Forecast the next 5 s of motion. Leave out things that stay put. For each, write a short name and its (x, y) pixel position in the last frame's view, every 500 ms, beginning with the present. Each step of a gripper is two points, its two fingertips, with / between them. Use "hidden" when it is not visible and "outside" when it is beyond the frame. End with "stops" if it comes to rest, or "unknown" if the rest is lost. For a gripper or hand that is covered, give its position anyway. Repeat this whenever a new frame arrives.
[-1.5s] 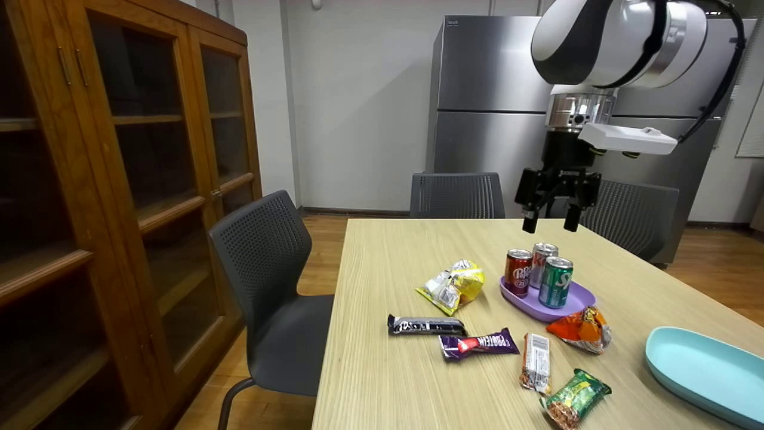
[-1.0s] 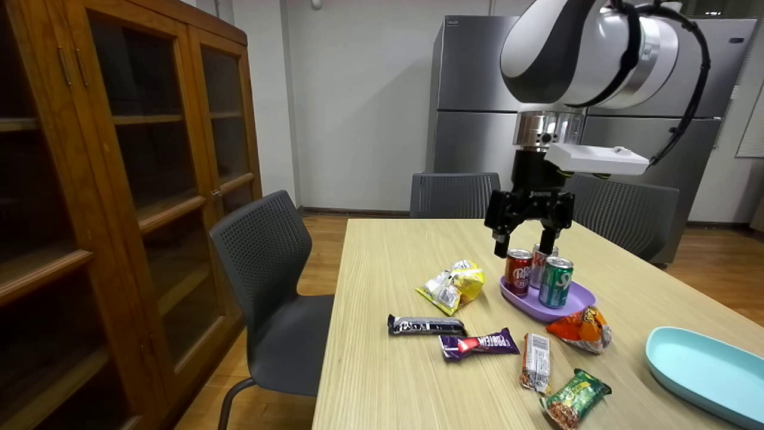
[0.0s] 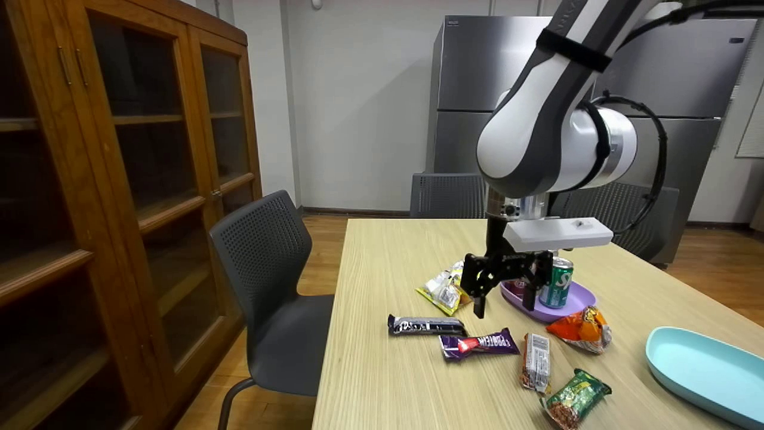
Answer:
purple protein bar: (479, 345) (479, 345) (479, 345) (479, 345) (479, 345) (479, 345) (479, 345) (479, 345) (479, 345) (474, 340) (467, 331)
gripper: (524, 308)/(481, 316) (524, 320)/(484, 334) (521, 320)/(483, 336) (518, 320)/(477, 333) (516, 324)/(466, 328) (521, 342)/(468, 336) (518, 347)/(467, 334) (515, 351)/(468, 331) (512, 354)/(469, 332) (496, 351)/(477, 341) (483, 339)/(471, 332)

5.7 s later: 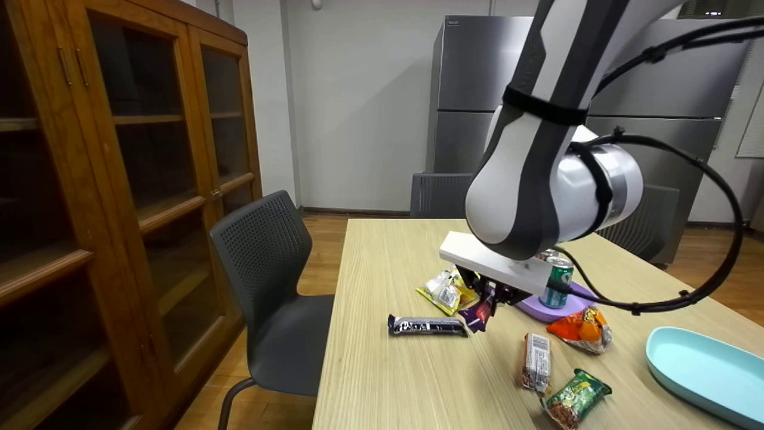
purple protein bar: (482, 308) (533, 304) (592, 304) (647, 308) (681, 318) (704, 337) (703, 349) (690, 357) (685, 359) stops
gripper: (491, 311)/(482, 308) (531, 302)/(521, 301) (592, 303)/(581, 303) (646, 306)/(634, 306) (681, 314)/(669, 313) (713, 337)/(699, 334) (712, 351)/(699, 348) (704, 359)/(688, 355) (706, 342)/(654, 332) (681, 306)/(619, 300) (613, 289)/(557, 289)

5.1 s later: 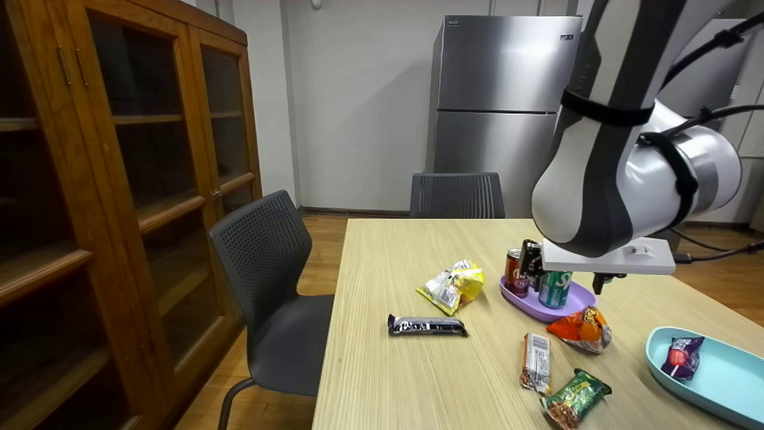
gripper: (594, 288)/(539, 288) (539, 287)/(487, 289) (483, 293)/(431, 293) (461, 308)/(412, 305) (454, 313)/(408, 307) (453, 319)/(409, 308) (452, 326)/(410, 311) (452, 330)/(413, 312) (448, 333)/(410, 315) (443, 336)/(415, 322) (423, 327)/(414, 323)

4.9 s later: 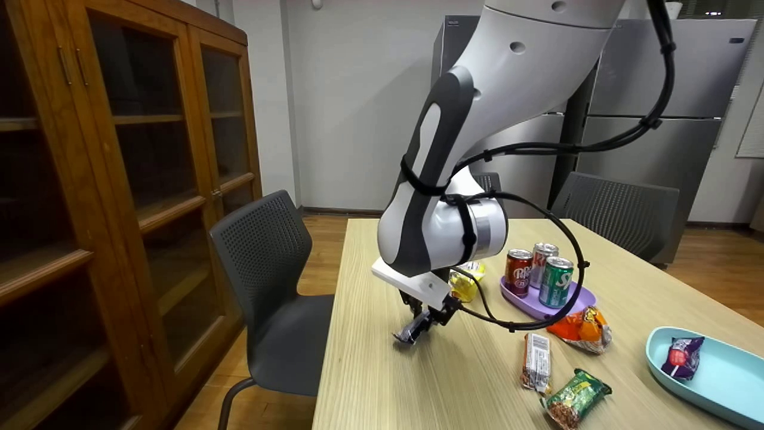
black and silver snack bar: (419, 325) (403, 319) (413, 313) (455, 299) (509, 287) (558, 286) (614, 301) (670, 315) (719, 334) (736, 364) (738, 376)
gripper: (429, 329)/(417, 323) (407, 325)/(398, 320) (415, 321)/(405, 316) (461, 304)/(449, 300) (510, 289)/(497, 286) (559, 286)/(544, 284) (609, 293)/(594, 290) (664, 305)/(648, 303) (721, 333)/(702, 330) (744, 368)/(723, 362) (750, 381)/(728, 375)

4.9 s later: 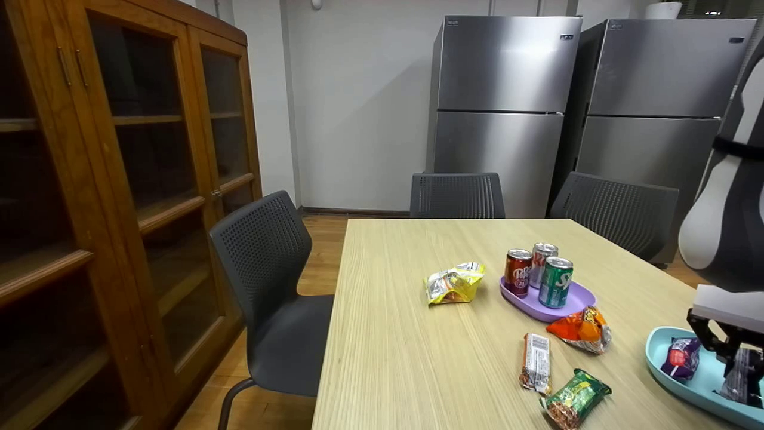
black and silver snack bar: (740, 376) (722, 377) (714, 377) stops
gripper: (751, 382)/(730, 375) (737, 375)/(716, 369) (739, 360)/(679, 346) (710, 326)/(643, 318) (672, 323)/(609, 317) (623, 322)/(565, 319) (589, 328)/(533, 322) (581, 348)/(527, 338) (569, 355)/(518, 344) (559, 354)/(510, 343) (544, 355)/(518, 350)

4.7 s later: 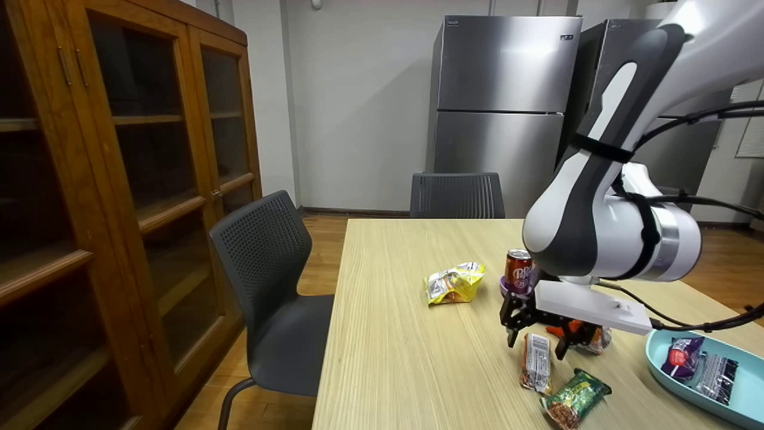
orange snack bar with white barcode label: (536, 363) (543, 345) (550, 327) (567, 312) (625, 316) (683, 326) (715, 341) (730, 359) (745, 376) (750, 385) (749, 389)
gripper: (556, 354)/(511, 345) (541, 354)/(519, 349) (535, 326)/(514, 322) (571, 304)/(549, 300) (641, 305)/(614, 300) (700, 321)/(669, 314) (738, 336)/(703, 327) outside/(734, 349) outside/(742, 366) outside/(722, 369) outside/(704, 334)

